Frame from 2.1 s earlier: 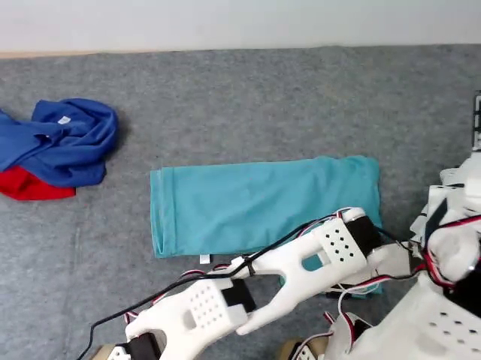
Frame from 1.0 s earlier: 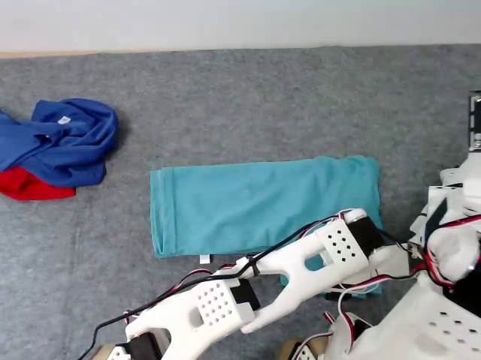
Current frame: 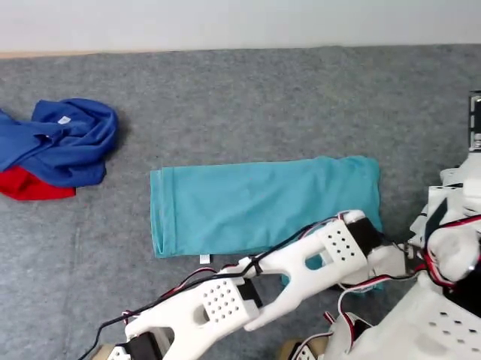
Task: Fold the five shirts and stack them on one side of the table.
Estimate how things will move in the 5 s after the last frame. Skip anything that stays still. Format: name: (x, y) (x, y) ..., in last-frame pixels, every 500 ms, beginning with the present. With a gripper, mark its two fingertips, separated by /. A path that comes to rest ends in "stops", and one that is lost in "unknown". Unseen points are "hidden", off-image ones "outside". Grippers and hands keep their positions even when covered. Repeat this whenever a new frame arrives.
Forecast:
teal shirt: (272, 214) (268, 208) (261, 203) stops
left gripper: (327, 281)/(327, 285) (317, 228)/(318, 232) (304, 199)/(307, 203) (298, 191)/(301, 195) (292, 183)/(296, 186) (287, 168)/(296, 179) (265, 146)/(278, 157) (212, 129)/(227, 136) (161, 126)/(175, 130) (146, 124)/(160, 128) (146, 124)/(160, 128)
right gripper: (441, 223)/(447, 224) (441, 223)/(447, 224) (441, 222)/(447, 224) (440, 221)/(446, 222) (439, 219)/(445, 220) (438, 218)/(444, 219) (421, 215)/(427, 217) (384, 203)/(390, 203) (357, 179)/(362, 180) (352, 186)/(357, 187) (364, 196)/(369, 198)

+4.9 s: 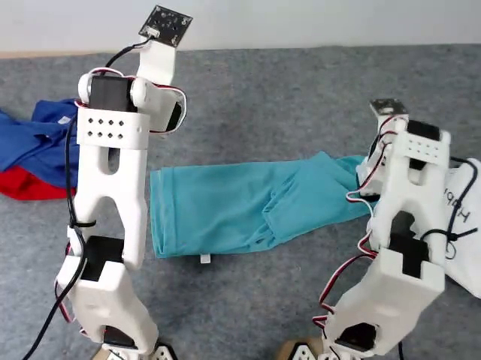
left gripper: (146, 124)/(160, 128) (146, 124)/(160, 128) (146, 124)/(160, 128) (146, 124)/(160, 128) (146, 124)/(160, 128) (146, 124)/(160, 128) (146, 124)/(160, 128) (116, 128)/(130, 130) (79, 139)/(93, 138) (53, 171)/(68, 168) (52, 189)/(67, 186)
right gripper: (366, 197)/(371, 199) (357, 193)/(362, 195) (348, 190)/(353, 191) (350, 197)/(356, 199) (352, 202)/(357, 203) (351, 203)/(357, 204) (331, 201)/(336, 201) (316, 212)/(321, 211) (298, 221)/(304, 220) (288, 228)/(293, 227) (278, 240)/(284, 239)

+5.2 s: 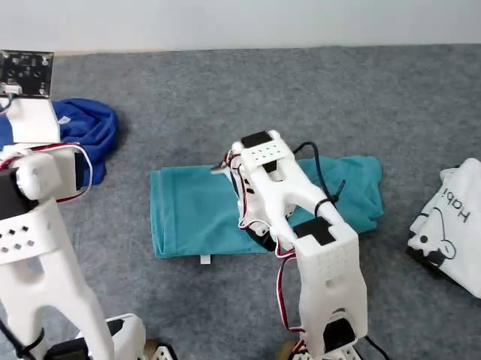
left gripper: (55, 191)/(69, 187) (36, 196)/(50, 191) (17, 202)/(30, 194) (3, 207)/(17, 198) (11, 212)/(24, 203) stops
right gripper: (273, 246)/(279, 245) (233, 237)/(243, 232) (194, 227)/(206, 220) (161, 223)/(176, 211) (154, 235)/(170, 219) (157, 234)/(173, 219) (163, 228)/(179, 214) (156, 228)/(171, 215) (156, 229)/(168, 219) (160, 224)/(165, 221) (170, 213)/(174, 210)

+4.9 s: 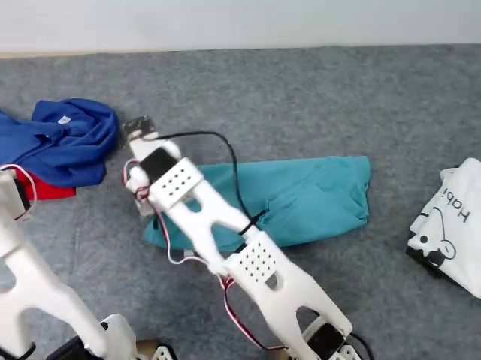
teal shirt: (257, 203) (276, 201) (296, 200) (306, 200) (309, 201) (311, 201) (311, 203) (311, 203) (311, 203) (314, 202) (317, 201)
left gripper: (9, 211)/(23, 202) (6, 206)/(19, 197) (11, 201)/(24, 193) (19, 199)/(32, 191) (21, 200)/(34, 192) (22, 200)/(35, 193) stops
right gripper: (161, 218)/(165, 214) (205, 193)/(210, 191) (271, 183)/(276, 182) (312, 184)/(317, 183) (330, 190)/(335, 190) (339, 192)/(344, 192) (352, 196)/(358, 197) (357, 193)/(370, 195) (323, 191)/(334, 190) (335, 176)/(343, 176) (348, 167)/(354, 167)

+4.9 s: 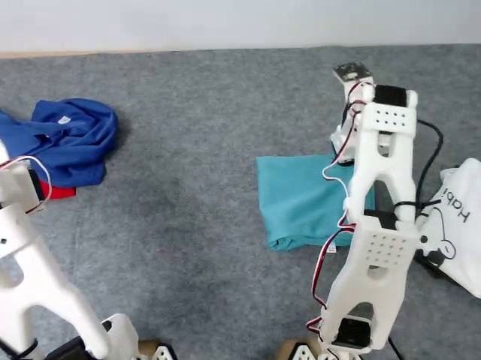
teal shirt: (317, 201) (319, 200) (319, 200) (319, 200) (320, 201) (320, 202) (320, 202) (320, 202) (320, 202) (322, 194) (330, 174)
right gripper: (345, 165)/(351, 165) (358, 173)/(365, 174) (356, 168)/(362, 170) (358, 196)/(364, 197) (364, 228)/(370, 230) (361, 228)/(368, 230) (350, 208)/(360, 211) (340, 189)/(352, 192) (333, 197)/(345, 200) (338, 188)/(346, 189) (354, 165)/(360, 162)

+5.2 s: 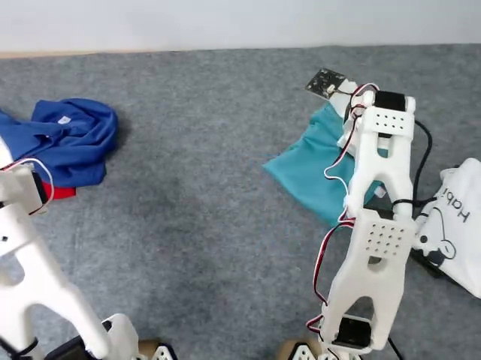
teal shirt: (334, 164) (334, 164) (334, 164) (334, 164) (334, 164) (334, 164) (351, 163) (372, 161) (395, 160) (422, 164) (451, 189)
left gripper: (26, 205)/(39, 198) (26, 205)/(39, 198) (26, 205)/(39, 198) (30, 204)/(43, 197) (35, 201)/(49, 195) (40, 199)/(54, 194) stops
right gripper: (362, 155)/(368, 151) (348, 135)/(363, 136) (336, 126)/(354, 135) (332, 139)/(348, 148) (330, 157)/(343, 163) (329, 174)/(337, 178) (349, 171)/(356, 174) (374, 162)/(380, 165) (399, 156)/(405, 159) (427, 161)/(433, 164) outside

